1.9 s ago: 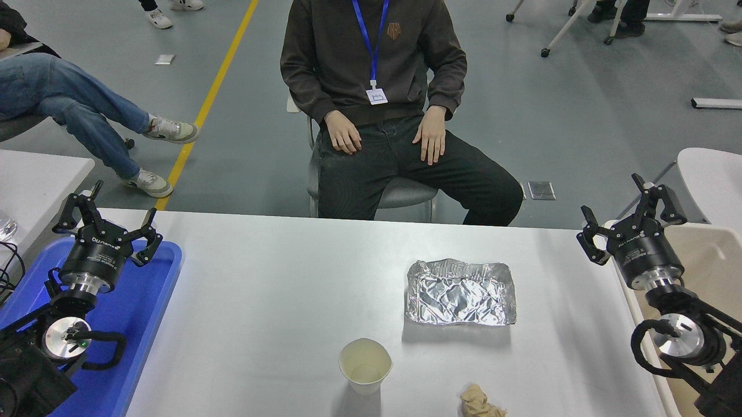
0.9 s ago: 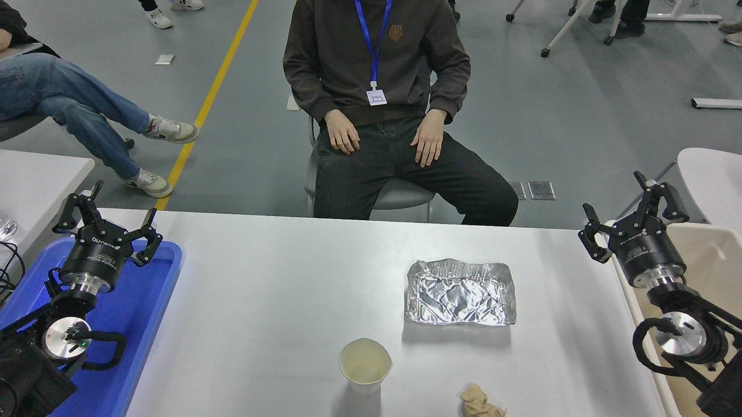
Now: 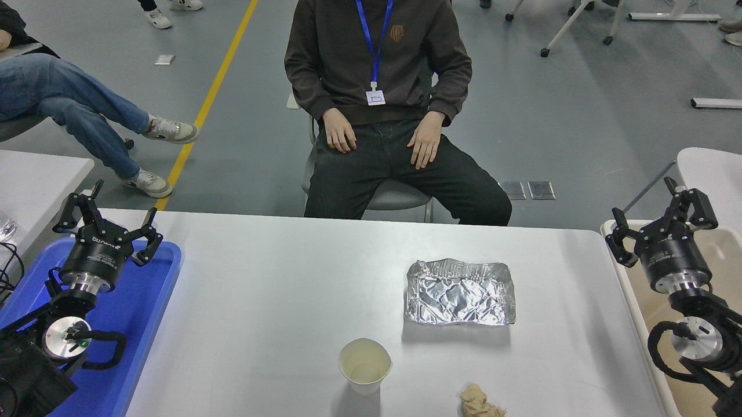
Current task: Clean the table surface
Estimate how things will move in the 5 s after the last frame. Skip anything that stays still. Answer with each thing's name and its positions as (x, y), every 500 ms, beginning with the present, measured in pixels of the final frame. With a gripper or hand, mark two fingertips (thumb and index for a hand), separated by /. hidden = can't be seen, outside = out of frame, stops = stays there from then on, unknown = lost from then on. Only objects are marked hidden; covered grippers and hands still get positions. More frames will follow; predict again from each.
right hand: (408, 146)/(413, 163) (409, 146)/(414, 164) (412, 141)/(417, 159) (407, 84)/(407, 88) (396, 22)/(394, 17) (399, 7)/(400, 0) stops
robot's right gripper: (675, 176)/(625, 204) (649, 181)/(604, 211) (622, 169)/(588, 210) (602, 144)/(590, 194) (543, 175)/(564, 215) (478, 265)/(513, 285) (429, 334)/(470, 328) (417, 361)/(464, 355) (360, 365)/(409, 364) (346, 360)/(395, 364) (362, 364)/(387, 364)

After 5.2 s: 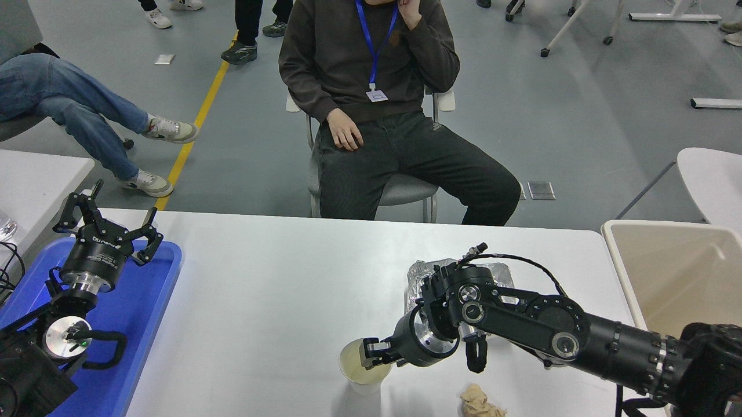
white paper cup: (365, 366) (361, 366) (390, 330) (466, 286) (536, 256) (626, 242) (713, 238) (734, 247) (739, 278) hidden hidden
right hand: (400, 7)/(402, 0) (398, 10)/(402, 0) (397, 134)/(406, 139) (406, 158)/(413, 174) (407, 156)/(410, 173) (403, 157)/(405, 173) (405, 159)/(407, 174) (401, 156)/(403, 173) stops
robot's right gripper: (371, 367)/(378, 367) (370, 371)/(370, 371) (399, 327)/(399, 327) (479, 288)/(479, 288) (549, 254)/(549, 254) (642, 244)/(642, 244) outside outside outside outside outside

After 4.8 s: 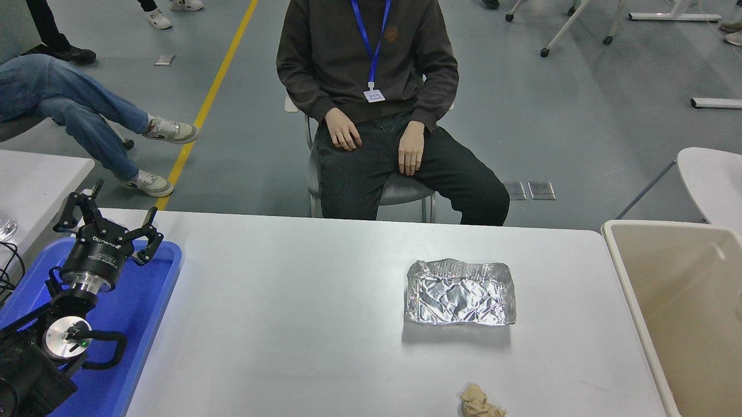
right hand: (399, 156)/(401, 173) (400, 154)/(401, 170) (400, 154)/(401, 170) (399, 154)/(400, 170) (398, 153)/(399, 168) (397, 148)/(400, 163) (397, 143)/(399, 158) stops
robot's right gripper: outside outside (740, 283)/outside outside outside (727, 159)/(704, 206) (660, 145)/(631, 189) (604, 156)/(575, 194) (596, 180)/(569, 215) (594, 171)/(567, 205) (570, 170)/(562, 210)

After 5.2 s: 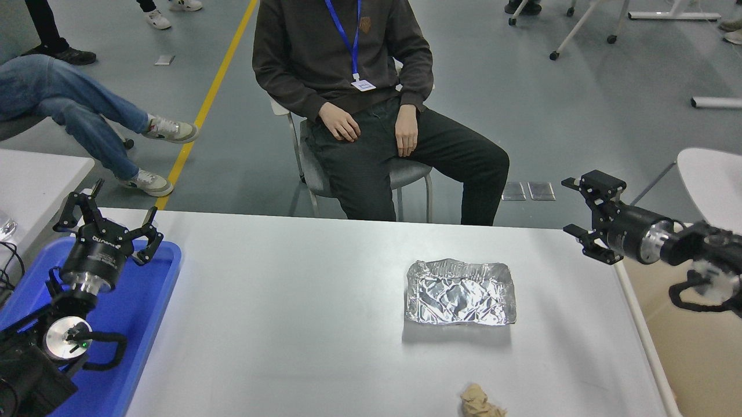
aluminum foil tray: (460, 293) (460, 293) (460, 293) (460, 293) (460, 293) (460, 293) (460, 293) (463, 294) (461, 298) (475, 285) (511, 257)
left hand: (355, 126)/(358, 137) (355, 126)/(358, 137) (355, 126)/(358, 137) (356, 122)/(359, 132) (358, 121)/(357, 136) (361, 124)/(354, 146) (363, 127)/(356, 152) (365, 134)/(363, 159) (347, 166)/(345, 179) (332, 181)/(326, 193) (331, 183)/(326, 197)
right hand: (397, 140)/(400, 155) (397, 140)/(400, 155) (397, 140)/(400, 155) (395, 133)/(400, 148) (393, 130)/(399, 143) (392, 130)/(400, 141) (393, 130)/(405, 142) (399, 131)/(416, 143) (401, 133)/(414, 147) (391, 146)/(399, 163) (394, 155)/(401, 171)
robot's right gripper: (563, 181)/(565, 224) (541, 216)/(566, 257) (503, 252)/(544, 275) (492, 282)/(536, 290) (478, 294)/(521, 294) (482, 294)/(522, 296) (491, 291)/(520, 294) (504, 295)/(504, 295) (500, 291)/(500, 291) (513, 272)/(513, 272) (552, 240)/(552, 240)

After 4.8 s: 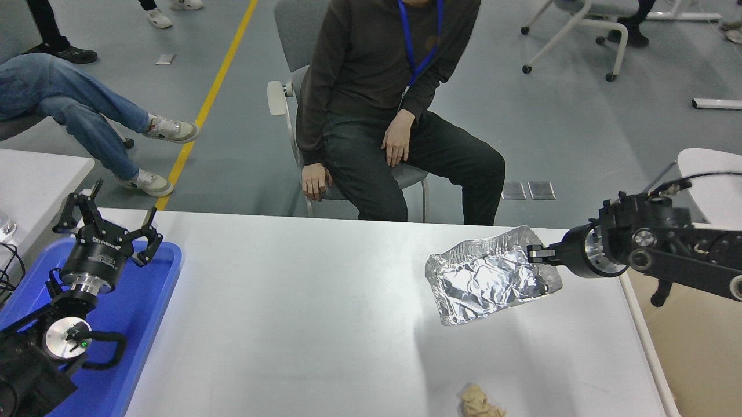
aluminum foil tray: (493, 276) (537, 231) (595, 199) (666, 195) (726, 197) (733, 236) (721, 280) (716, 307) (713, 304) hidden hidden
left hand: (330, 182)/(323, 196) (332, 185)/(329, 198) (332, 176)/(326, 188) (365, 126)/(356, 139) (372, 139)/(364, 156) (345, 132)/(324, 132) (320, 154)/(298, 168) (322, 153)/(300, 167) (346, 148)/(327, 164) (369, 140)/(356, 157) (379, 132)/(371, 149)
right hand: (383, 147)/(388, 163) (410, 165)/(418, 180) (414, 144)/(425, 163) (405, 122)/(418, 144) (439, 109)/(461, 96) (415, 165)/(427, 184) (386, 177)/(395, 199) (391, 180)/(409, 199) (421, 161)/(447, 167) (438, 144)/(461, 152) (441, 131)/(461, 143)
robot's right gripper: (535, 254)/(535, 254) (581, 214)/(581, 214) (638, 186)/(638, 186) (736, 199)/(736, 199) outside outside outside outside outside outside outside

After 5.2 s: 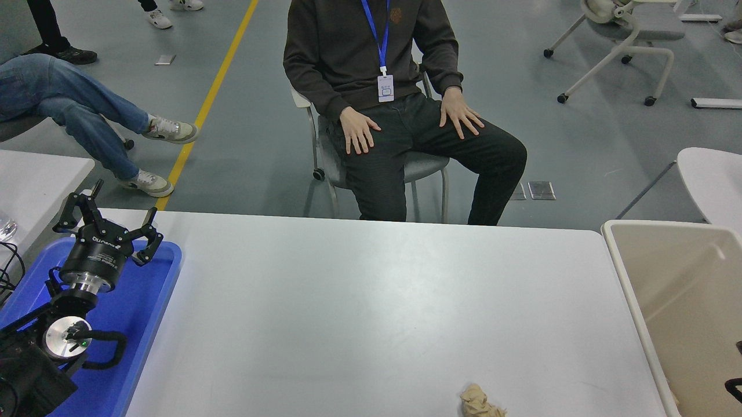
clear bottle with white cap: (3, 226) (4, 223) (11, 217) (267, 108) (401, 100) (561, 106) (676, 139) (735, 184) hidden hidden hidden
left hand: (380, 129)/(372, 146) (230, 158)/(221, 169) (12, 197)/(6, 200) (281, 105)/(278, 127) (405, 102)/(408, 115) (440, 114)/(454, 128) (420, 162)/(425, 178) (397, 175)/(385, 184) (384, 173)/(373, 184) (352, 166)/(335, 184) (372, 145)/(364, 162)
right hand: (441, 126)/(461, 138) (419, 139)/(437, 153) (400, 146)/(412, 160) (386, 150)/(399, 164) (408, 102)/(397, 123) (546, 117)/(562, 112) (665, 153)/(678, 134) (734, 188)/(740, 175) (591, 195)/(610, 198) (497, 183)/(510, 196) (439, 164)/(454, 182)
robot's right gripper: outside outside outside/(737, 288) outside/(698, 238) (651, 206)/(609, 245) (624, 217)/(583, 251) (627, 220)/(585, 251) (583, 220)/(553, 257) (557, 236)/(553, 281) (554, 278)/(576, 321) (535, 326)/(563, 376)

